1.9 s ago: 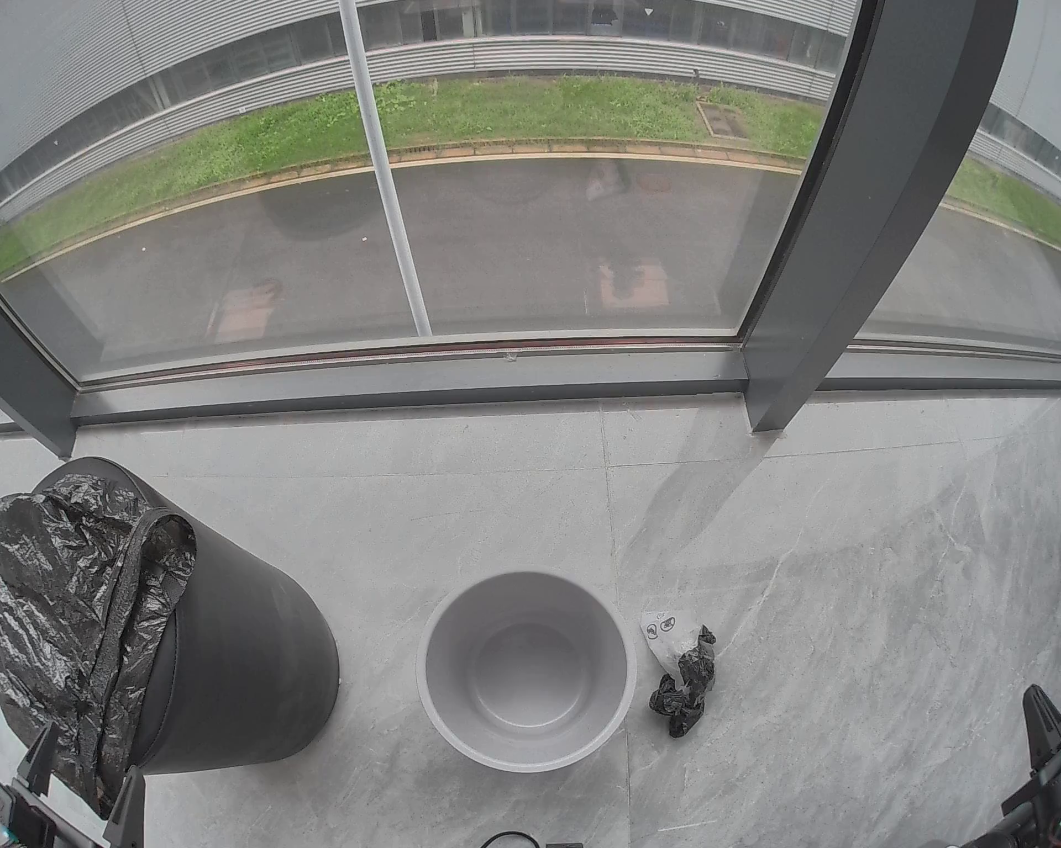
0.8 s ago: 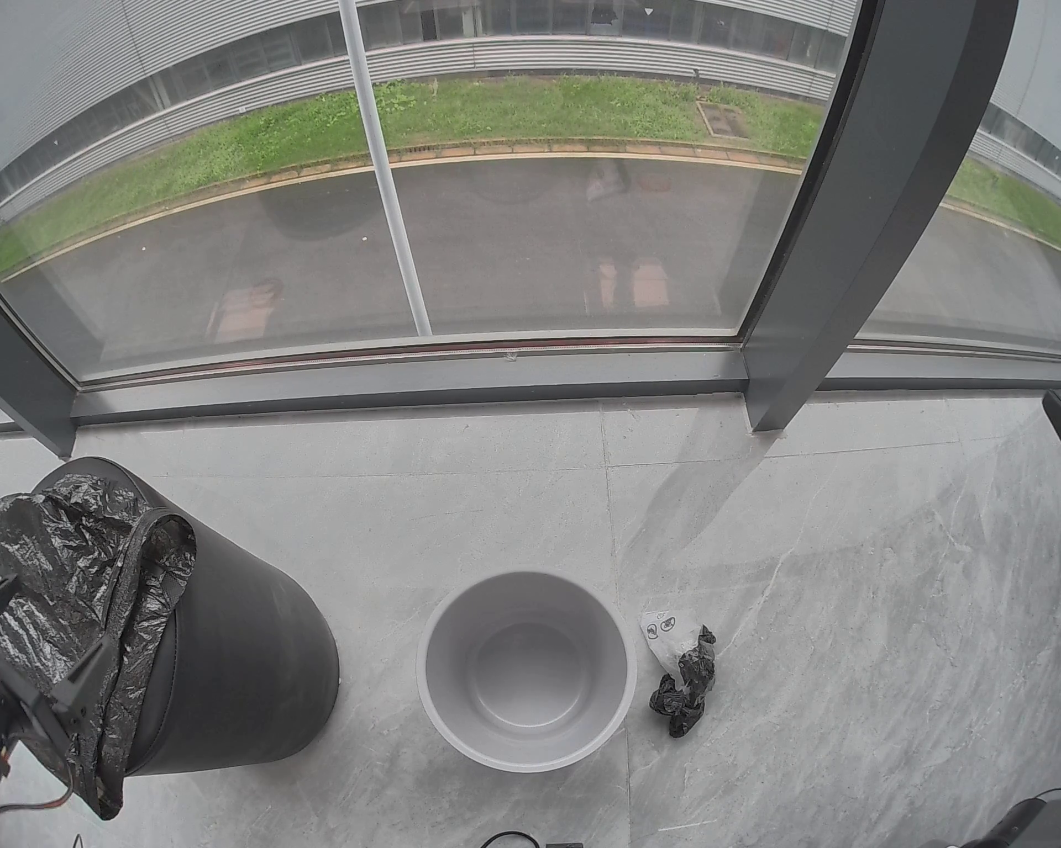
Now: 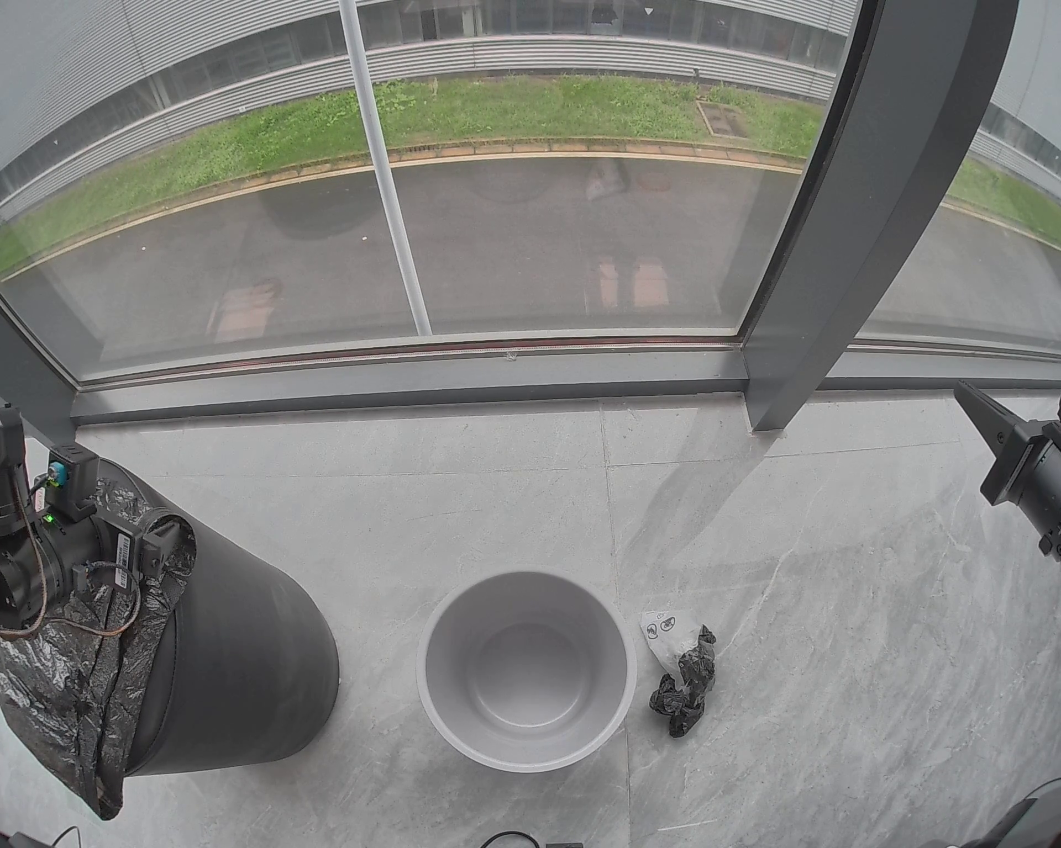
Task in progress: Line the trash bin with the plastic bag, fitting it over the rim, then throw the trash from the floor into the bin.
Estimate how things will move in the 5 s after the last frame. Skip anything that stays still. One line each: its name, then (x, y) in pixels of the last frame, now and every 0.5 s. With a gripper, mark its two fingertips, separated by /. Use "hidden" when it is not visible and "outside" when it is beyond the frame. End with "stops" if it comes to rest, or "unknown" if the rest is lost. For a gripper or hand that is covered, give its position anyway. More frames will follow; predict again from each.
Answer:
black plastic bag: (86, 626) (86, 626) (78, 626) (187, 508) (344, 378) (388, 303) (383, 274) (392, 275) (392, 274) (409, 339) (438, 448)
robot's left gripper: (95, 485)/(176, 528) (103, 485)/(175, 520) (144, 468)/(148, 469) (227, 299)/(231, 298) (361, 160)/(366, 156) (369, 95)/(375, 90) (368, 82)/(373, 77) (366, 89)/(371, 83) (366, 99)/(372, 93) (363, 100)/(369, 95) (352, 216)/(357, 212)
robot's right gripper: (961, 386)/(963, 387) (956, 392)/(958, 392) (947, 405)/(949, 406) (876, 396)/(879, 396) (645, 380)/(679, 375) (535, 487)/(653, 446) (466, 502)/(583, 459) (450, 523)/(565, 480) (457, 492)/(516, 471) (493, 503)/(498, 501) (547, 604)/(552, 600)

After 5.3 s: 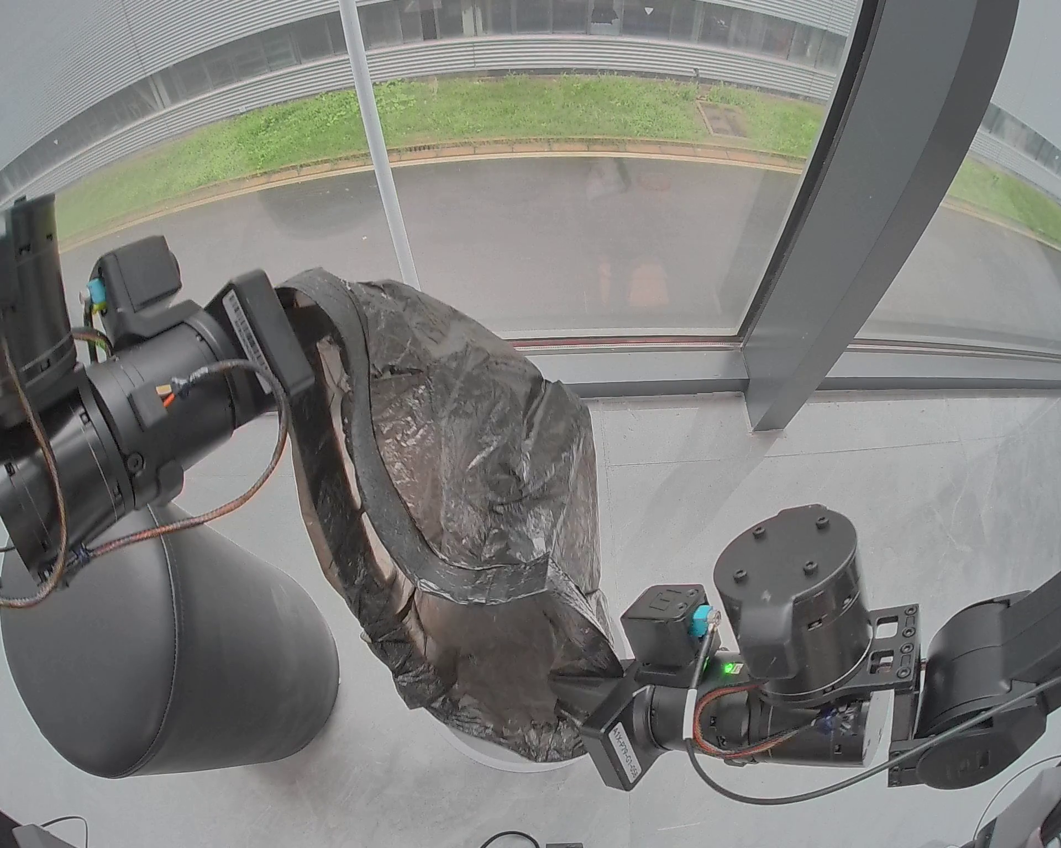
black plastic bag: (456, 513) (457, 606) (455, 662) (463, 678) (481, 667) (492, 656) (497, 647) (501, 638) (512, 655) (524, 672) (532, 683)
robot's left gripper: (346, 321)/(351, 318) (346, 427)/(351, 424) (359, 517)/(363, 515) (381, 547)/(386, 545) (391, 544)/(395, 543) (407, 554)/(410, 552) (427, 538)/(431, 536) (437, 547)/(440, 545) (431, 590)/(435, 589) (446, 626)/(450, 625) (453, 630)/(456, 629)
robot's right gripper: (551, 678)/(555, 674) (525, 759)/(529, 756) (515, 805)/(519, 802) (523, 807)/(526, 805) (532, 770)/(535, 768) (539, 711)/(542, 710) (530, 661)/(533, 659) (545, 653)/(548, 652) (578, 710)/(581, 709) (599, 735)/(602, 733) (626, 737)/(629, 736)

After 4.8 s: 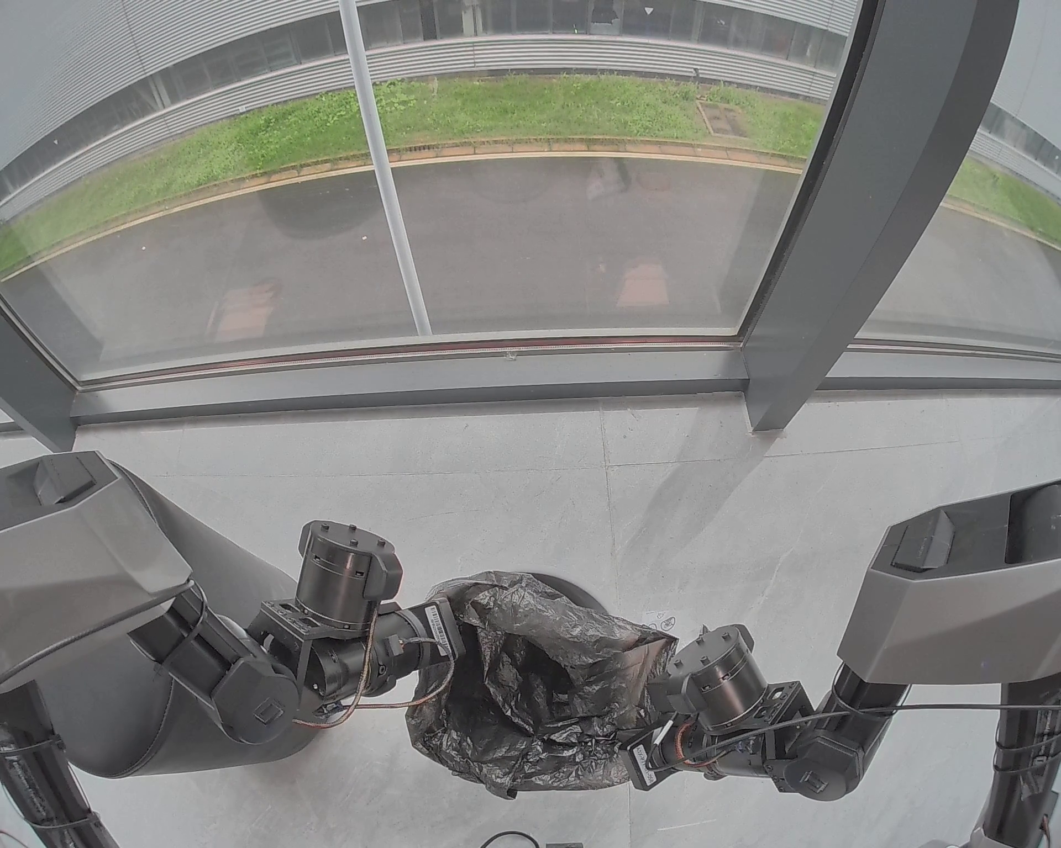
black plastic bag: (530, 682) (534, 684) (526, 684) (527, 681) (529, 674) (529, 674) (528, 673) (526, 670) (524, 667) stops
robot's left gripper: (451, 631)/(454, 630) (451, 635)/(455, 635) (451, 637)/(454, 636) (449, 637)/(453, 636) (451, 621)/(455, 620) (452, 622)/(455, 621) (439, 622)/(443, 621) (426, 606)/(430, 605) (426, 605)/(430, 604) (427, 601)/(430, 600) (422, 593)/(426, 592)
robot's right gripper: (621, 733)/(624, 731) (633, 735)/(637, 734) (607, 764)/(678, 720) (571, 698)/(647, 658) (566, 634)/(643, 601) (567, 629)/(646, 596) (565, 599)/(647, 568) (547, 572)/(630, 544) (536, 607)/(620, 573) (529, 600)/(608, 566) (536, 563)/(615, 534)

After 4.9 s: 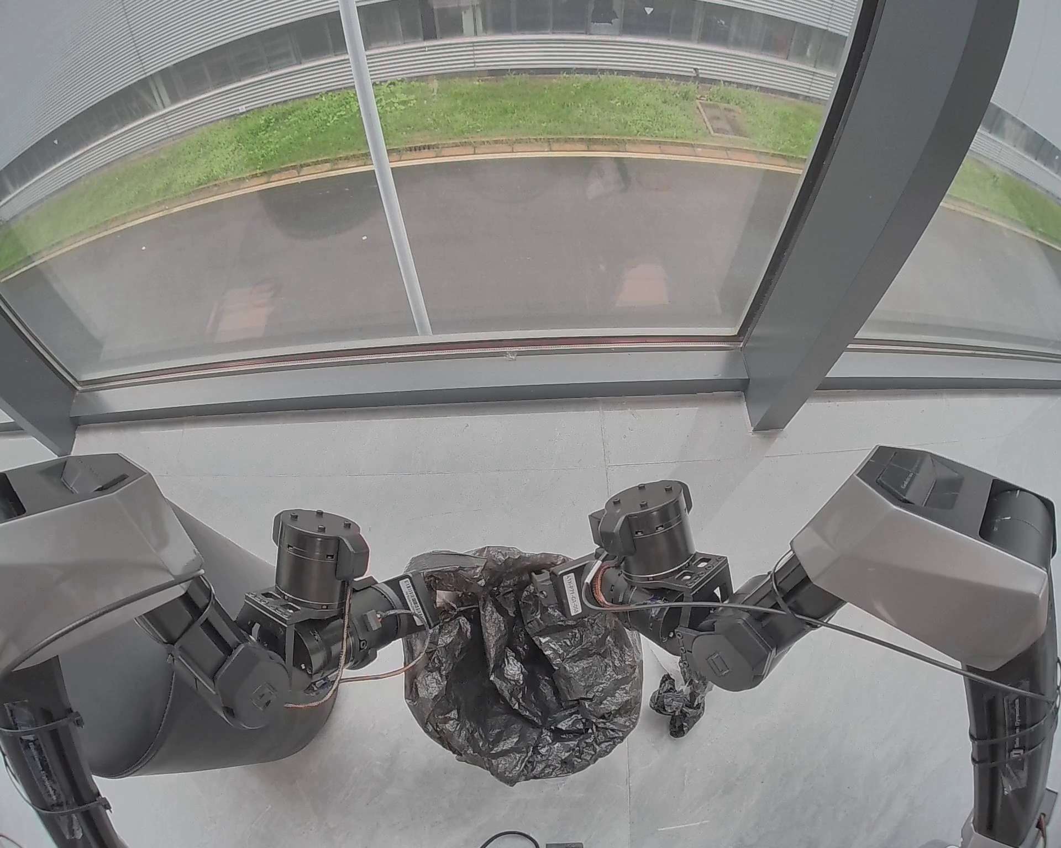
robot's left gripper: (426, 596)/(429, 595) (403, 587)/(407, 586) (401, 594)/(404, 593) (405, 602)/(409, 601) (377, 611)/(445, 598) (372, 609)/(441, 595) (349, 599)/(415, 582) (353, 609)/(418, 595) (354, 621)/(420, 611) stops

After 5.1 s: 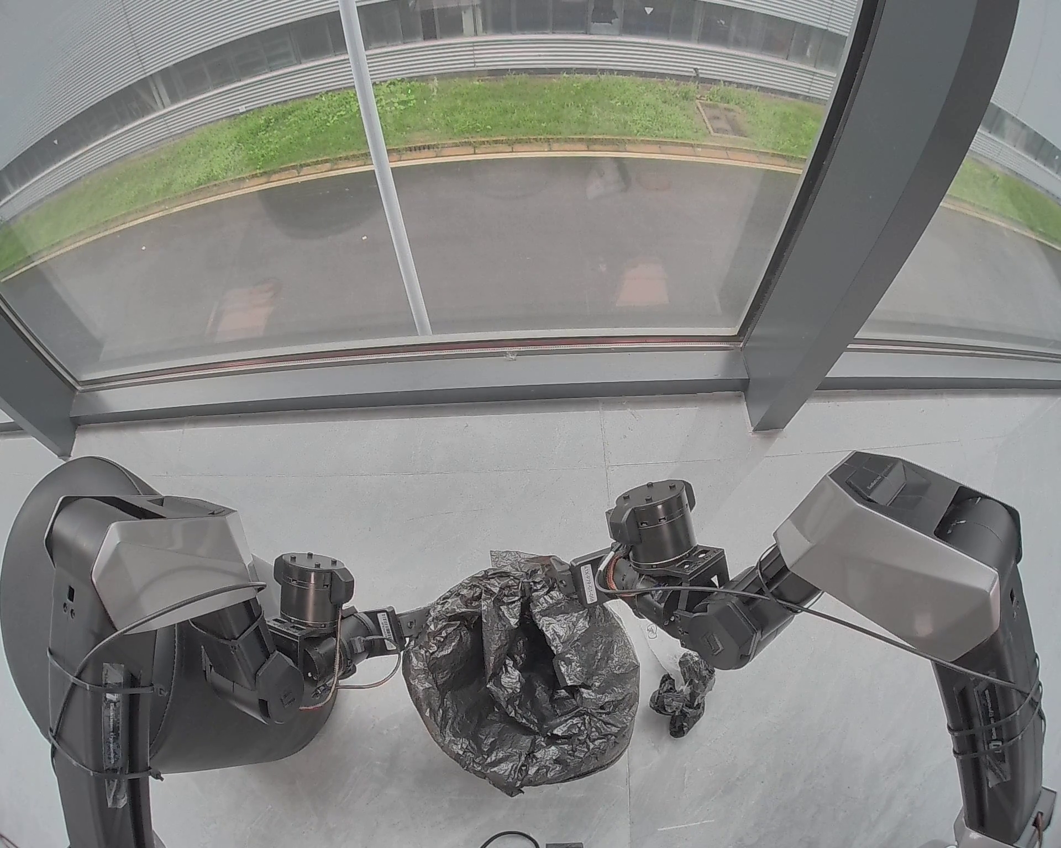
black plastic bag: (522, 671) (526, 676) (526, 676) (526, 676) (526, 676) (526, 676) (535, 666) (540, 651) stops
gray trash bin: (524, 672) (526, 676) (526, 676) (526, 676) (526, 676) (526, 676) (535, 666) (540, 653) stops
robot's left gripper: (356, 625)/(422, 616) (353, 623)/(419, 613) (340, 630)/(409, 621) (361, 646)/(435, 645) (376, 678)/(453, 684) (386, 688)/(461, 701) (377, 677)/(450, 688) (381, 669)/(454, 678) (393, 658)/(467, 668) (400, 639)/(477, 649) (394, 628)/(473, 636)
robot's right gripper: (557, 560)/(632, 536) (570, 541)/(646, 518) (548, 610)/(628, 573) (546, 625)/(623, 589) (563, 627)/(638, 593) (580, 620)/(654, 589) (590, 596)/(664, 569) (600, 582)/(674, 556) (601, 576)/(675, 552) (591, 573)/(667, 548) (562, 561)/(642, 529)

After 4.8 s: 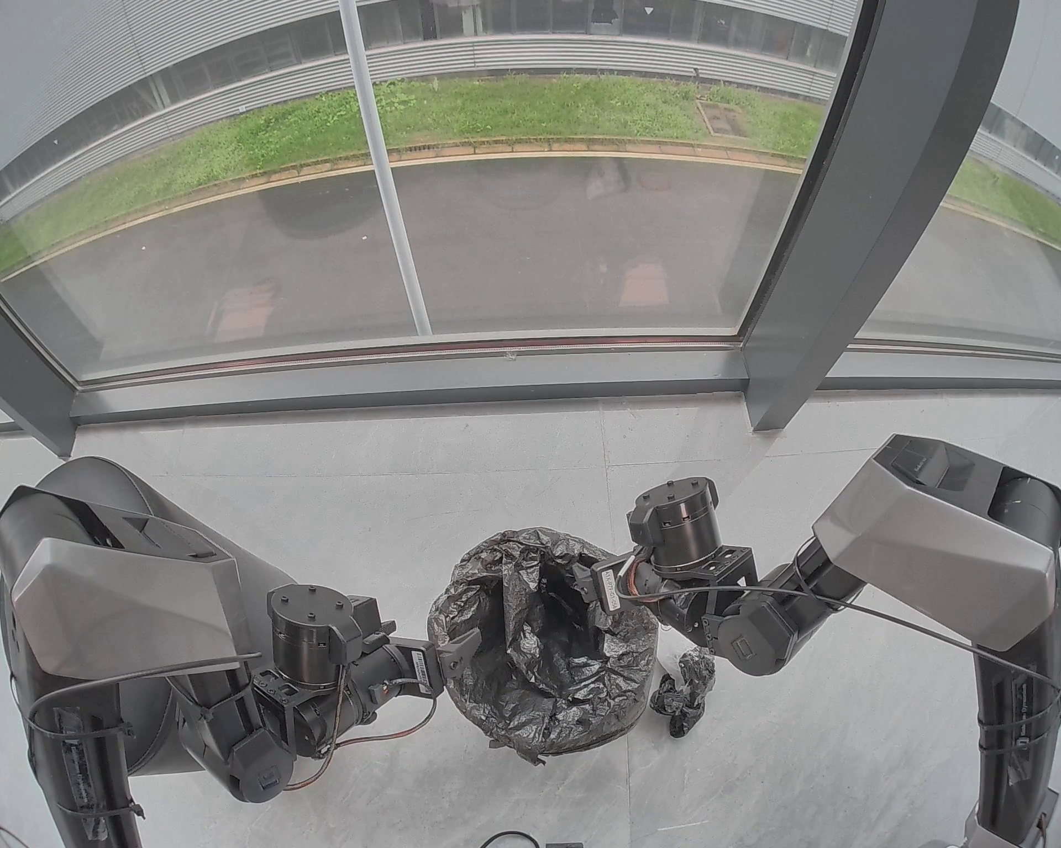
robot's left gripper: (398, 632)/(476, 641) (389, 625)/(467, 631) (388, 628)/(465, 633) (388, 632)/(464, 637) (388, 632)/(464, 636) (388, 633)/(464, 637) (389, 634)/(465, 638) (385, 625)/(462, 629) (371, 612)/(450, 616) (366, 615)/(446, 620) (327, 595)/(409, 603)
robot's right gripper: (581, 565)/(659, 538) (538, 557)/(617, 523) (521, 570)/(597, 531) (497, 583)/(582, 558) (498, 575)/(588, 574) (499, 567)/(587, 568) (512, 575)/(597, 576) (512, 581)/(593, 580) (511, 596)/(590, 592) (503, 601)/(587, 597) (520, 576)/(618, 572)

